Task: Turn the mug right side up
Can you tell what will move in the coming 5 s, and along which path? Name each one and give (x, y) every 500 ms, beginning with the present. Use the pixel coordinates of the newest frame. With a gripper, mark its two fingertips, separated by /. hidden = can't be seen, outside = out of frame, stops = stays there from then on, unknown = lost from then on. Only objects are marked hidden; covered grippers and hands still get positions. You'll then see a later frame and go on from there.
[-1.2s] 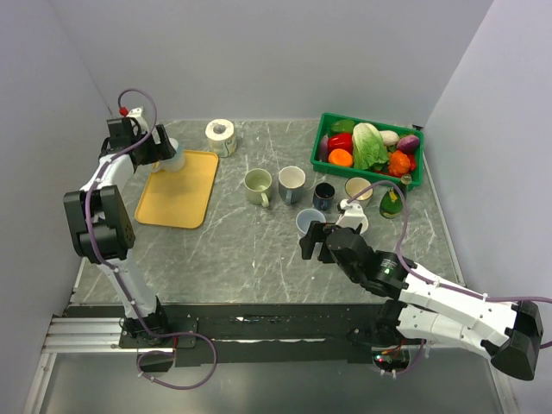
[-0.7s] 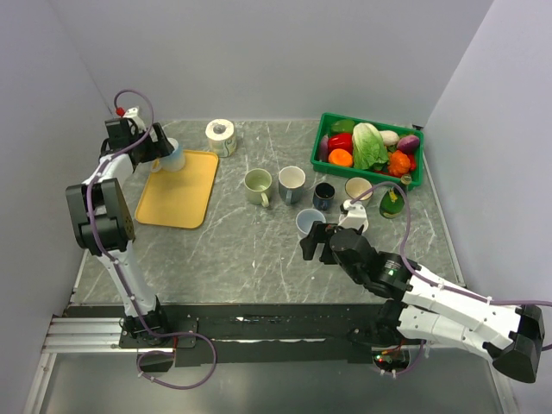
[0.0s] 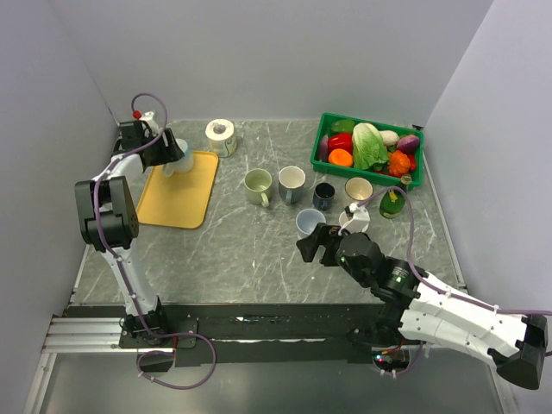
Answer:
blue and white mug: (180, 157) (183, 157) (186, 158) (189, 159) (220, 133) (261, 131) (299, 156) (309, 172) (313, 180) (310, 181) (317, 182)
robot's left gripper: (166, 158)/(183, 155) (171, 165)/(187, 163) (178, 169)/(185, 168) (182, 166)/(183, 166) (205, 156)/(206, 155) (246, 142)/(246, 142) (284, 179)/(284, 180) (299, 201)/(299, 201) (298, 205)/(298, 205) (298, 208)/(298, 208) (285, 208)/(296, 219)
robot's right gripper: (298, 242)/(324, 243) (299, 247)/(324, 247) (299, 246)/(323, 246) (300, 245)/(324, 246) (298, 247)/(321, 247) (289, 241)/(309, 235) (291, 232)/(303, 216) (301, 218)/(310, 203) (300, 212)/(307, 202) (300, 206)/(301, 204) (313, 209)/(316, 207)

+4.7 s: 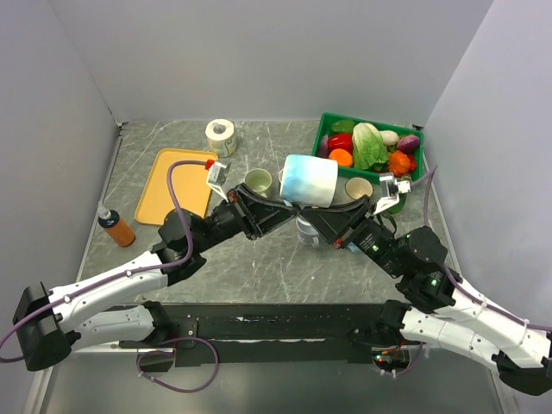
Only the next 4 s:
blue and white mug: (309, 181) (324, 183) (289, 208) (275, 221) (270, 229) hidden hidden (270, 229) (270, 229)
robot's left gripper: (299, 209)/(299, 210) (245, 202)/(267, 207) (188, 209)/(216, 205) (188, 212)/(216, 209) (189, 213)/(217, 209) (191, 213)/(219, 210) (197, 212)/(226, 210) (183, 209)/(213, 205) (161, 206)/(189, 199)
robot's right gripper: (301, 207)/(303, 206) (326, 209)/(330, 208) (291, 228)/(296, 227) (276, 245)/(281, 243) (273, 242)/(278, 240) (275, 244)/(280, 243) (263, 241)/(291, 235) (295, 221)/(326, 217) (329, 217)/(360, 216)

